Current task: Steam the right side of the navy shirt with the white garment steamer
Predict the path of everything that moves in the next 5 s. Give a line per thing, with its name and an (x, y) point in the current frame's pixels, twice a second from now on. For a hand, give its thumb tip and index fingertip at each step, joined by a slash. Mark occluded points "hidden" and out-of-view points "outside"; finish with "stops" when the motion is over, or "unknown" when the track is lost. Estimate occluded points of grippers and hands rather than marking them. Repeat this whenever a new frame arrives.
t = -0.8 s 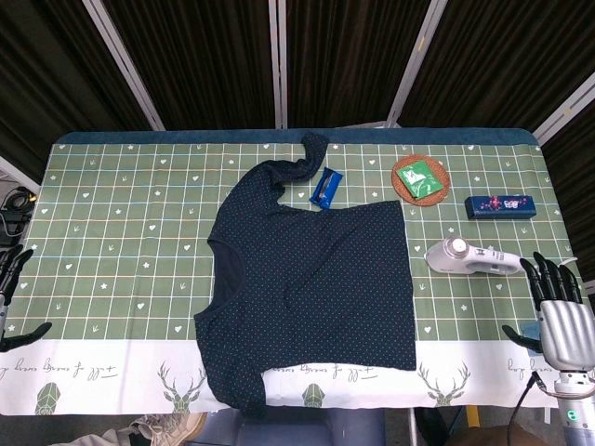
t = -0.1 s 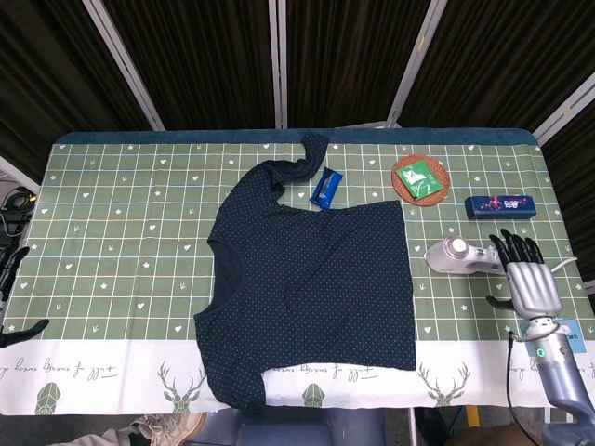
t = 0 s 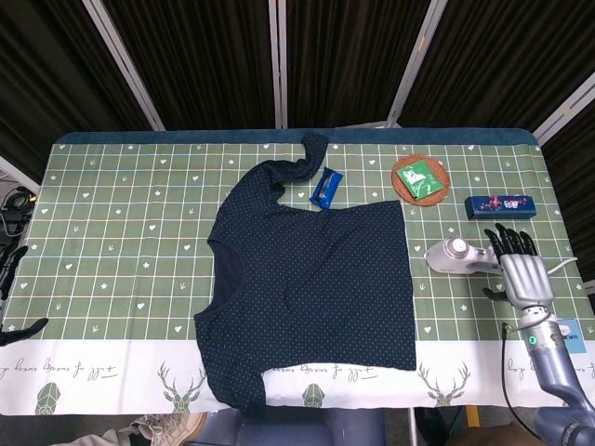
white garment steamer: (470, 257) (470, 257) (470, 257) (470, 257) (468, 256) (457, 246) (401, 258) (348, 295) (335, 315) (353, 308) (378, 298)
left robot hand: (47, 320)/(28, 247) (48, 318)/(30, 246) (50, 318)/(32, 246) (51, 317)/(33, 246) (52, 317)/(35, 246) (53, 316)/(36, 246) (52, 315)/(35, 245) (51, 314)/(34, 244) (52, 313)/(35, 244) (53, 314)/(37, 244) (54, 315)/(40, 245)
right robot hand: (483, 290)/(485, 230) (479, 265)/(482, 217) (482, 264)/(484, 217) (483, 263)/(482, 219) (481, 261)/(478, 232) (470, 251)/(465, 230) (413, 252)/(403, 237) (356, 279)/(343, 267) (341, 297)/(328, 286) (361, 291)/(348, 280) (386, 283)/(374, 271)

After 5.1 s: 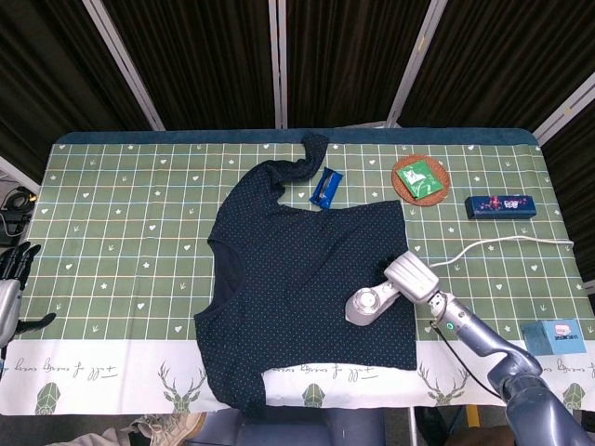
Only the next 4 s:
white garment steamer: (383, 295) (370, 301) (353, 318) (354, 322) (375, 308) (396, 287) (415, 266) (456, 260) (457, 265)
right robot hand: (391, 282)/(379, 269) (379, 286)/(366, 274) (360, 301)/(347, 290) (360, 306)/(347, 295) (382, 293)/(369, 281) (407, 276)/(393, 261) (430, 263)/(415, 244) (471, 261)/(457, 220) (470, 269)/(457, 209)

